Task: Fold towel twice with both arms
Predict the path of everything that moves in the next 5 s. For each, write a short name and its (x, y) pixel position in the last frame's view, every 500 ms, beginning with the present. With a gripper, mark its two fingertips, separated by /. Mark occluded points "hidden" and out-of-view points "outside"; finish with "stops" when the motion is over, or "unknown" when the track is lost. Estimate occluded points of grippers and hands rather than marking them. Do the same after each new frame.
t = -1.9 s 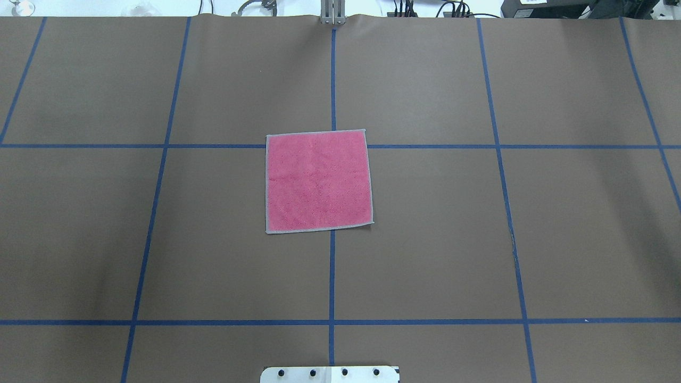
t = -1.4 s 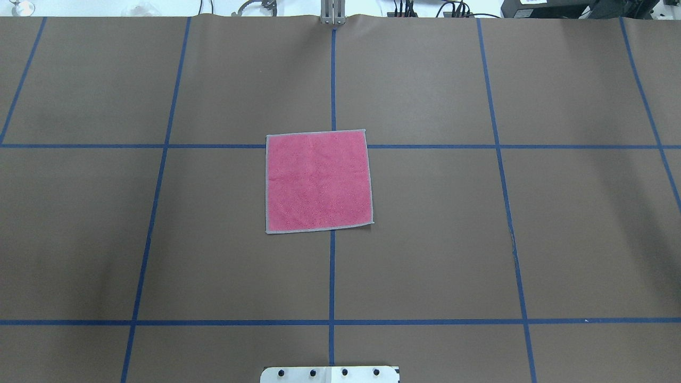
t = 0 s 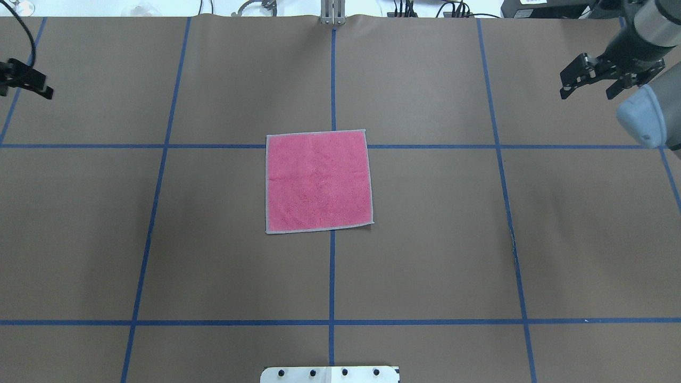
robot's left gripper: (8, 92)/(50, 95) (140, 129)/(175, 112) (223, 163)/(256, 141) (241, 183)/(274, 162) (242, 184)/(275, 164) (243, 183)/(277, 163) (243, 184)/(276, 163) (243, 184)/(276, 164) (243, 184)/(276, 163) (245, 183)/(278, 163) (252, 194)/(285, 175)
robot's right gripper: (564, 95)/(607, 95) (536, 105)/(576, 110) (479, 132)/(518, 140) (396, 176)/(435, 186) (361, 211)/(399, 221) (350, 214)/(387, 224) (351, 214)/(382, 224) (356, 215)/(375, 221) (362, 217)/(365, 218) (363, 208)/(363, 208) (365, 195)/(366, 195)

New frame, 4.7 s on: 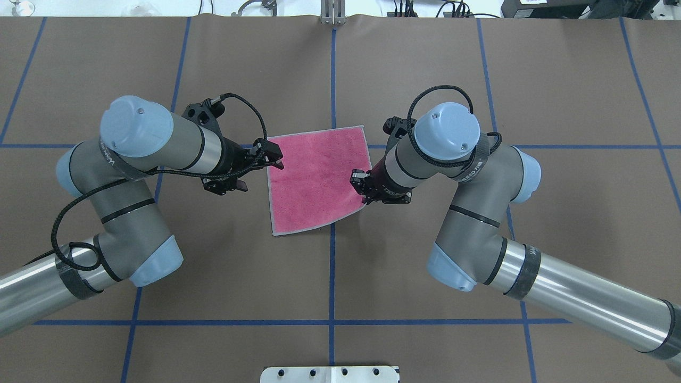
robot's left gripper: (248, 186)/(281, 166) (255, 202)/(288, 183) (261, 212)/(295, 193) (270, 214)/(303, 194) (279, 222)/(312, 202) (287, 229)/(320, 210) (297, 229)/(329, 209) (298, 230)/(329, 212) (303, 236)/(334, 218) stops
robot's right gripper: (365, 201)/(365, 201) (366, 191)/(367, 191) (369, 182)/(369, 182) (363, 170)/(363, 171) (363, 165)/(364, 165) stops

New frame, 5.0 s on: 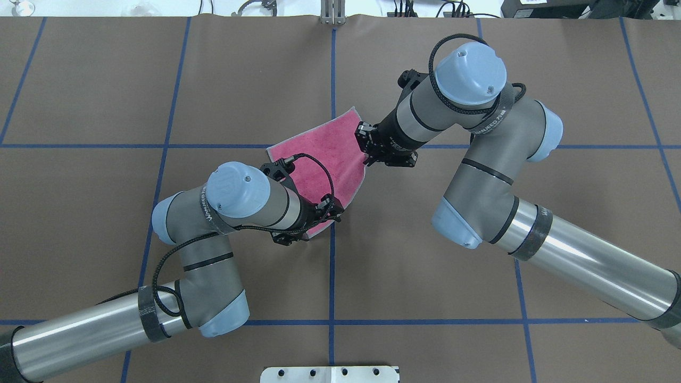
pink and grey towel: (321, 169) (322, 169) (322, 169) (323, 169) (324, 169) (326, 168) (330, 167) (336, 172) (339, 171) (336, 167) (335, 164)
robot's left gripper: (309, 237)/(338, 220) (310, 237)/(339, 220) (309, 237)/(339, 219) (308, 236)/(338, 219) (309, 236)/(336, 220) (321, 231)/(329, 226) (326, 218)/(326, 218) (313, 199)/(314, 198) (306, 187)/(306, 187) (297, 181)/(297, 180) (292, 167)/(292, 166)
robot's right gripper: (366, 162)/(366, 162) (368, 163)/(368, 163) (369, 164)/(369, 164) (370, 164)/(370, 164) (370, 164)/(371, 164) (370, 164)/(371, 164) (373, 167)/(374, 167) (379, 190)/(380, 190) (374, 192)/(374, 193) (374, 162)/(374, 162) (380, 151)/(380, 151)

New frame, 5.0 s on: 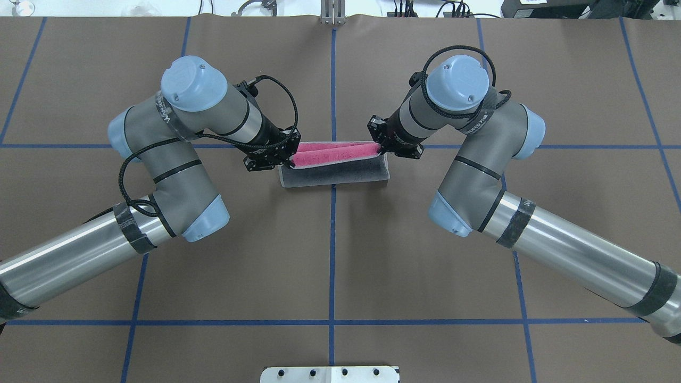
pink and grey towel: (335, 164) (335, 161) (335, 161) (335, 159) (335, 156) (335, 156) (335, 156) (334, 156) (332, 170) (327, 194) (316, 210)
robot's left gripper: (292, 166)/(293, 166) (293, 157)/(293, 156) (295, 156)/(296, 155) (285, 161)/(307, 147) (273, 151)/(305, 129) (260, 127)/(291, 103) (249, 114)/(280, 88) (247, 111)/(278, 85) (244, 106)/(275, 81) (236, 98)/(267, 71) (232, 99)/(263, 72)
robot's right gripper: (380, 151)/(381, 151) (383, 147)/(383, 147) (378, 145)/(378, 145) (370, 139)/(387, 149) (364, 132)/(396, 153) (371, 150)/(402, 170) (371, 163)/(401, 181) (378, 171)/(392, 180) (382, 176)/(382, 176) (355, 213)/(355, 213) (307, 247)/(308, 247)

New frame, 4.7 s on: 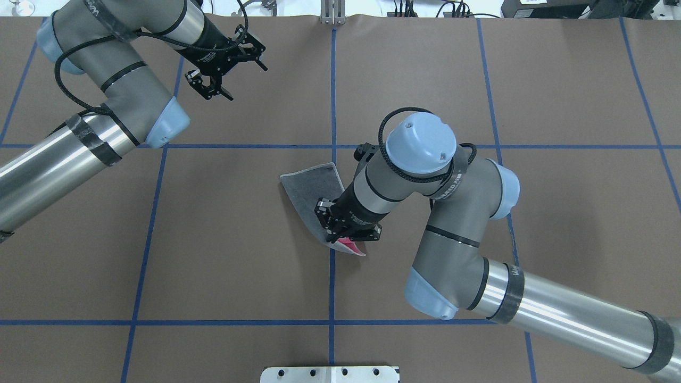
pink and grey towel: (325, 205) (308, 215) (300, 221) (300, 221) (300, 221) (300, 221) (300, 221) (300, 221) (300, 221) (302, 218) (303, 215)
robot's left gripper: (234, 98)/(265, 71) (232, 100)/(263, 73) (231, 100)/(262, 74) (228, 102)/(260, 76) (235, 129)/(266, 100) (267, 207)/(300, 181) (253, 263)/(288, 242) (252, 272)/(287, 252) (254, 274)/(286, 256) (272, 268)/(277, 266) (295, 263)/(296, 263)
robot's right gripper: (331, 237)/(331, 237) (288, 243)/(288, 243) (269, 235)/(278, 239) (267, 194)/(306, 212) (349, 146)/(386, 163) (388, 126)/(423, 143) (390, 126)/(425, 142) stops

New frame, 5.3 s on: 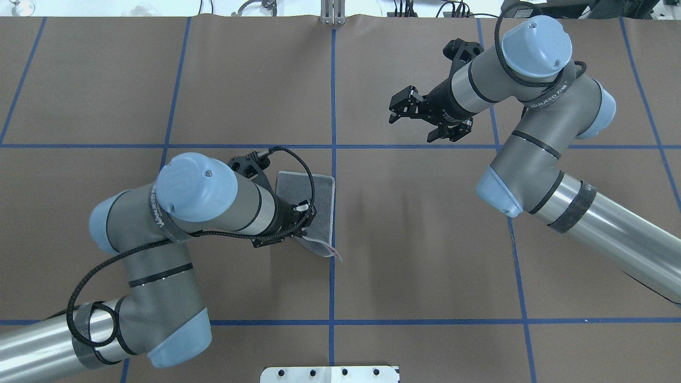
pink and grey towel: (304, 213) (300, 202) (296, 191) (293, 183) (293, 180) (290, 177) (286, 175) stops
robot's left gripper: (303, 235)/(303, 235) (296, 183)/(297, 183) (295, 170)/(295, 170) (289, 160)/(289, 159) (289, 155)/(289, 155) (274, 154)/(275, 154) (269, 160)/(277, 153) (261, 160)/(289, 136) (266, 158)/(295, 135) (264, 154)/(292, 131) (256, 124)/(284, 99)
robot's right gripper: (391, 121)/(426, 138) (392, 121)/(427, 138) (393, 121)/(428, 137) (395, 120)/(430, 137) (397, 119)/(432, 136) (397, 119)/(432, 136) (398, 119)/(432, 136) (402, 115)/(436, 132) (405, 112)/(439, 129) (407, 107)/(441, 125) (413, 98)/(448, 117)

